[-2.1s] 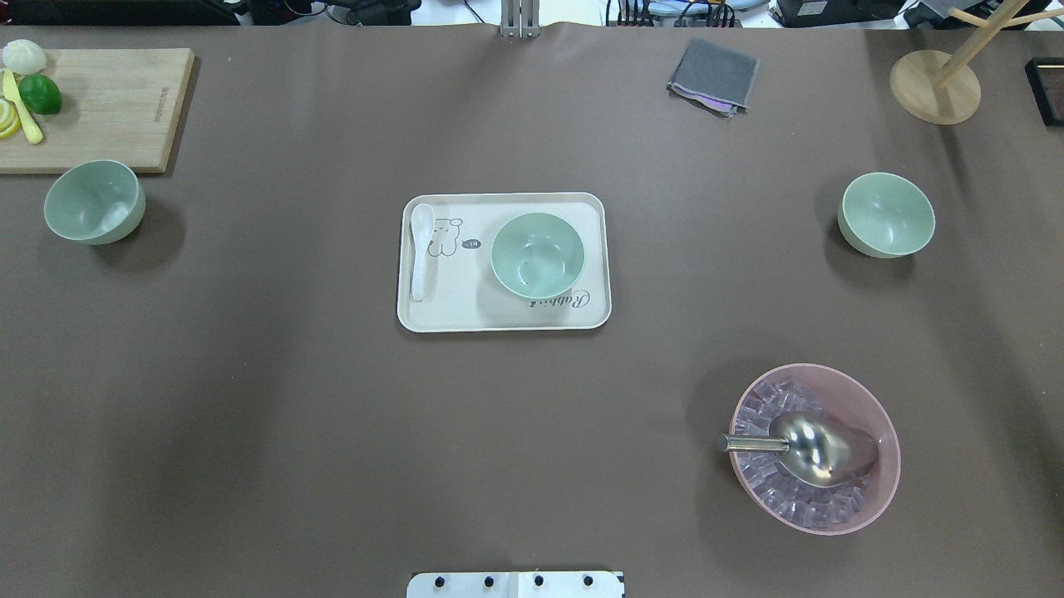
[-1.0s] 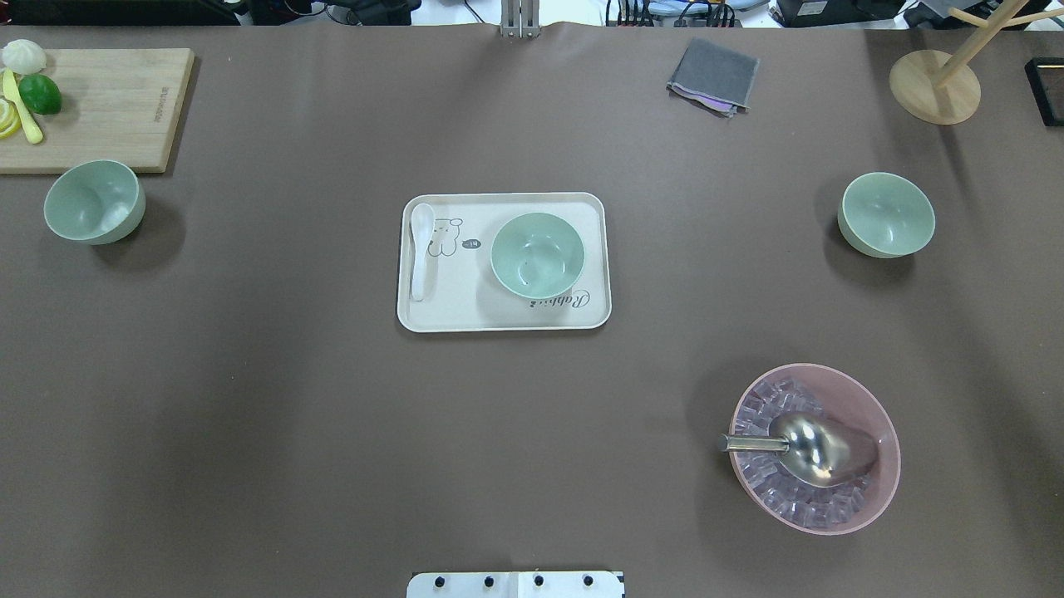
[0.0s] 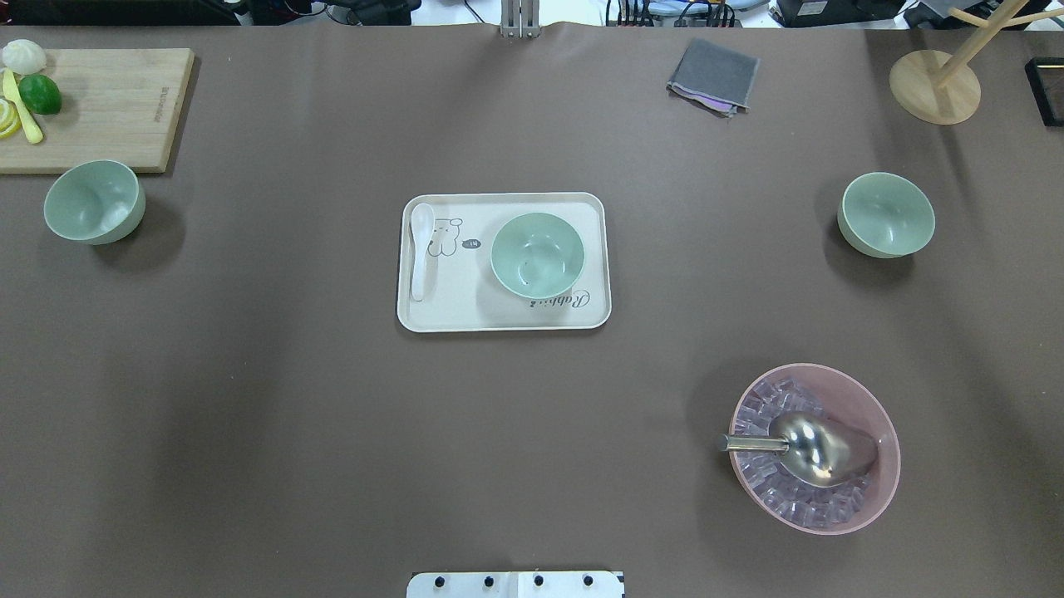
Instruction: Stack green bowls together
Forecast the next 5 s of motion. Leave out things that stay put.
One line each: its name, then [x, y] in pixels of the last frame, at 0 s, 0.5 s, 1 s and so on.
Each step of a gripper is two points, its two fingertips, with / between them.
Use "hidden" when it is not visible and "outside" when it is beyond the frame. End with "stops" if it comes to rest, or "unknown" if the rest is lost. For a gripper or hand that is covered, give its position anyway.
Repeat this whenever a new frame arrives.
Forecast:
green bowl: [95, 203] [95, 203] [95, 203] [95, 203] [95, 205] [95, 208] [136, 197] [204, 185] [354, 212] [504, 238] [538, 239]
robot's left gripper: outside outside [16, 181]/[68, 196] [37, 198]/[60, 204] [43, 197]/[60, 202] [55, 194]/[58, 195] [90, 186]/[92, 186] [179, 192]/[181, 192] [368, 251]/[371, 251] [472, 256]/[475, 256] [490, 248]/[492, 247]
robot's right gripper: outside [1051, 245]/outside [1046, 247]/outside [1047, 249]/outside [1047, 249]/outside [1047, 249]/outside [1048, 251]/outside [1048, 255]/outside stops

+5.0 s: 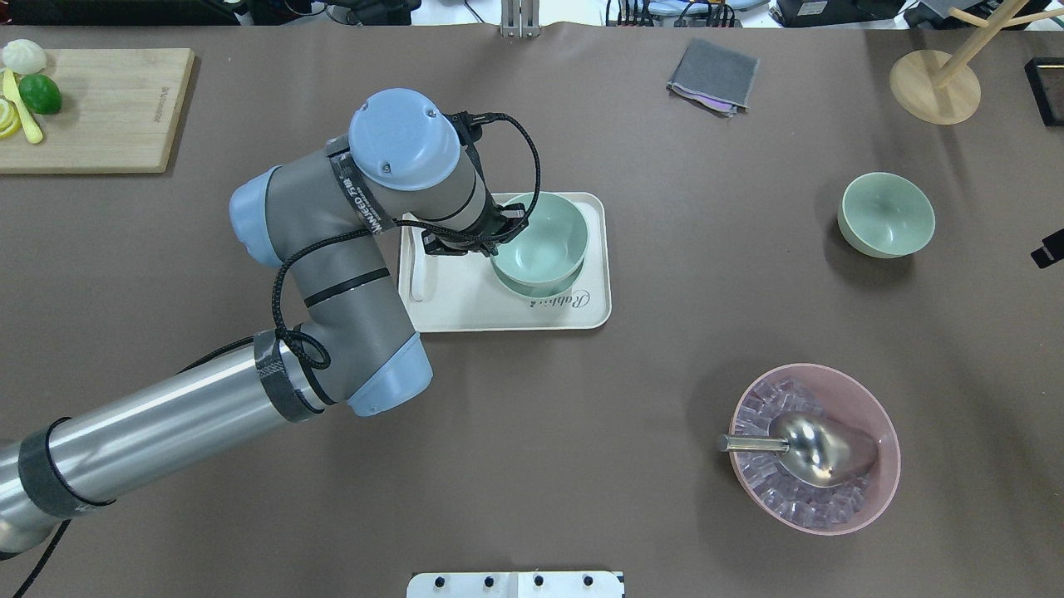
robot's left gripper: [490, 248]/[493, 247] [490, 249]/[493, 249] [491, 256]/[494, 255] [492, 259]/[495, 259] [492, 262]/[495, 261] [490, 263]/[492, 262] [490, 263]/[494, 262] [466, 254]/[513, 246] [326, 219]/[391, 220] [49, 202]/[111, 220] outside/[41, 256]
robot's right gripper: [1041, 259]/outside [1041, 259]/outside [1042, 259]/outside [1042, 260]/outside [1042, 260]/outside [1042, 260]/outside [1042, 260]/outside [1042, 260]/outside [1040, 257]/outside [1033, 221]/outside [974, 189]/[1033, 179]

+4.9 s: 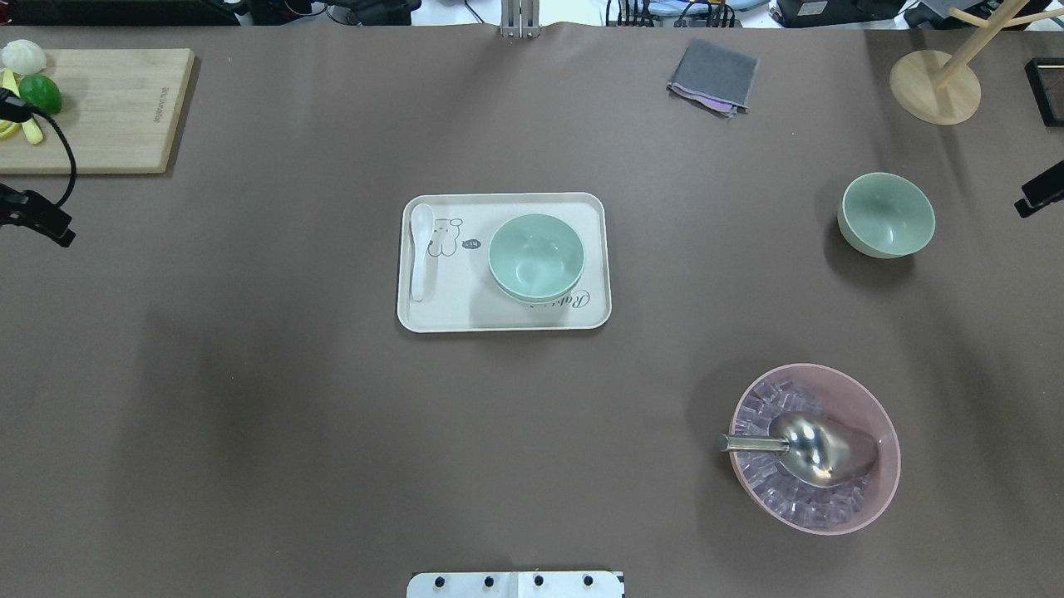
green bowl: [886, 214] [886, 214] [886, 214] [886, 214] [886, 214] [886, 214] [881, 214] [868, 209] [787, 174] [688, 170] [581, 195]
robot's right gripper: [996, 191]/[1059, 179] [930, 196]/[981, 191] [922, 209]/[962, 207] [918, 213]/[953, 211] [924, 212]/[938, 212] [921, 214]/[934, 213] [919, 213]/[928, 213] [915, 204]/[918, 204] [847, 167]/[850, 166] [718, 164]/[721, 164] [622, 198]/[626, 198]

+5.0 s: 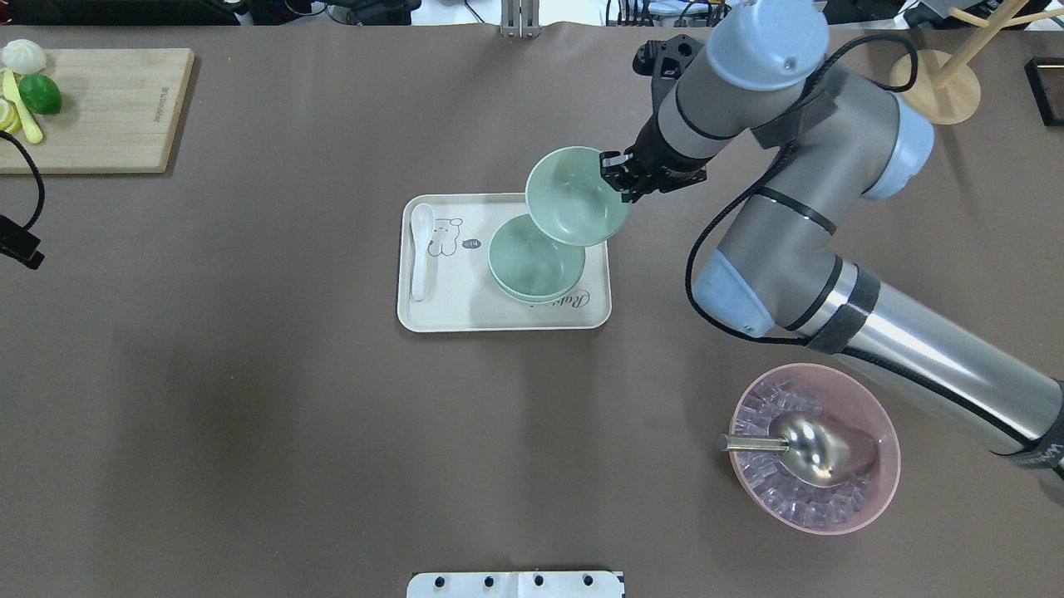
green bowl: [578, 196] [544, 234] [539, 243] [537, 247] [536, 252] stops
robot's left gripper: outside/[35, 263] outside/[31, 268] outside/[31, 267] outside/[29, 269] outside/[28, 270] outside/[28, 270] outside/[28, 270] outside/[28, 271] outside/[16, 274] outside outside
robot's right gripper: [621, 199]/[625, 199] [593, 231]/[597, 231] [587, 237]/[591, 237] [587, 239]/[591, 239] [584, 245]/[587, 245] [582, 250]/[585, 250] [582, 253]/[585, 253] [564, 248]/[604, 247] [585, 225]/[646, 227] [667, 218]/[727, 211] [830, 211]/[889, 195]

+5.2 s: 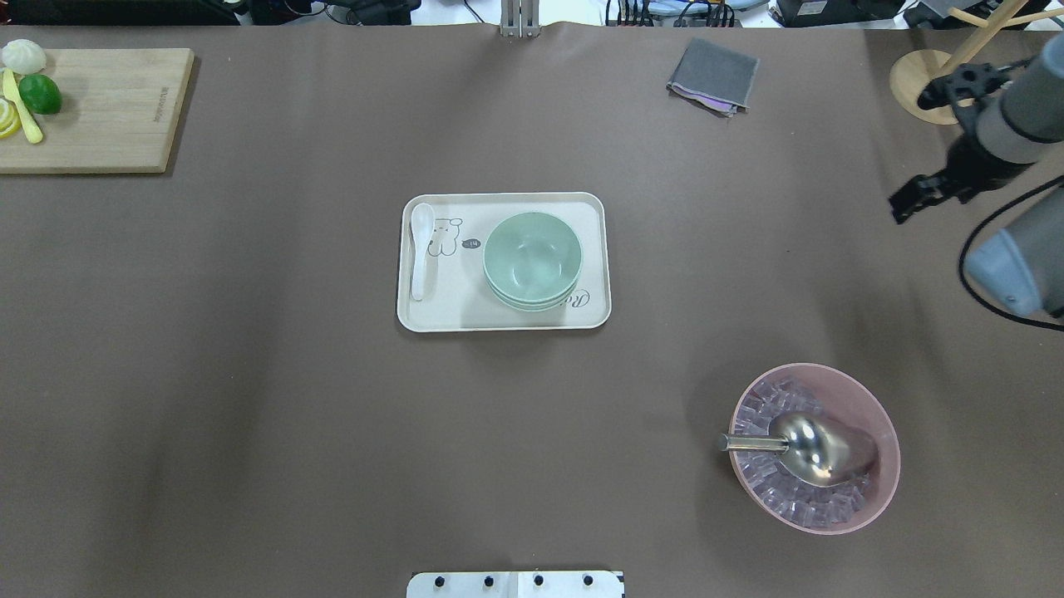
robot's right gripper: [901, 217]/[961, 199] outside outside outside outside outside outside outside outside outside outside

